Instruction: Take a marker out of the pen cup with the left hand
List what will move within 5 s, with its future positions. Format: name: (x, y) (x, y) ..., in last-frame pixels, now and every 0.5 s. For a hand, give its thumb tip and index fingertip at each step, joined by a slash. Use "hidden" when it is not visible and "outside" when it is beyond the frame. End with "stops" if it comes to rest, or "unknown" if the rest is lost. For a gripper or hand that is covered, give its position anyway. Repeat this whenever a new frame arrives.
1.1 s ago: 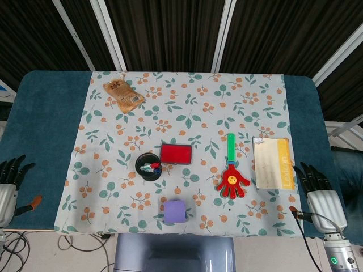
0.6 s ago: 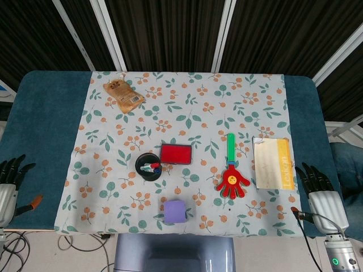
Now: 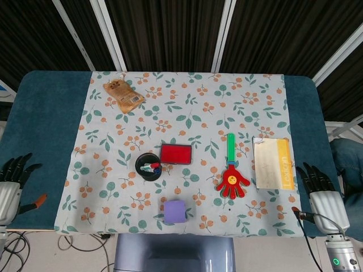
left robot hand: (45, 194)/(41, 165) (78, 184)/(85, 156) (115, 181)/(123, 160) (134, 177)/(142, 157) (145, 173)/(150, 156) (152, 171)/(156, 160) (153, 167)/(157, 161) stops

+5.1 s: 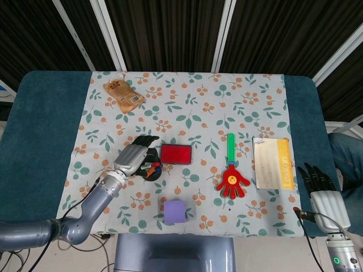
red-capped marker: (150, 166) (150, 166) (150, 165) (134, 155) (114, 157) (113, 166) (123, 165) (132, 159) (138, 155) stops
left robot hand: (154, 167)/(158, 162) (154, 168)/(158, 162) (153, 165)/(155, 159) (135, 156)/(137, 149) (112, 158)/(114, 151) (110, 166)/(112, 159) (120, 165)/(121, 158) (123, 160)/(123, 143) (102, 159)/(101, 129) (61, 174)/(58, 142) (46, 194)/(41, 163)

